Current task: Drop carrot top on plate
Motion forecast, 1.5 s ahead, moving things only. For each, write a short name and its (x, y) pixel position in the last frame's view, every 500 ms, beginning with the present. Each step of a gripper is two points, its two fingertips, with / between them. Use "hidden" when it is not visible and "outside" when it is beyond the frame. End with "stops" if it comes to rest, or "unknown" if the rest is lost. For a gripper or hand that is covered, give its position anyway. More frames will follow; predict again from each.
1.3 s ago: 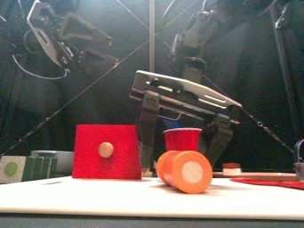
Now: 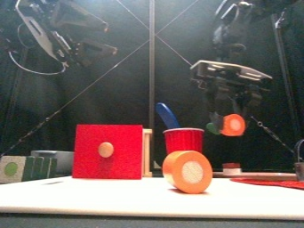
toy carrot top with green stem: (228, 125) (253, 153) (251, 168) (251, 168)
right gripper: (218, 129)/(238, 129) (244, 155)/(264, 155) (242, 165)/(263, 167) (243, 162)/(263, 164)

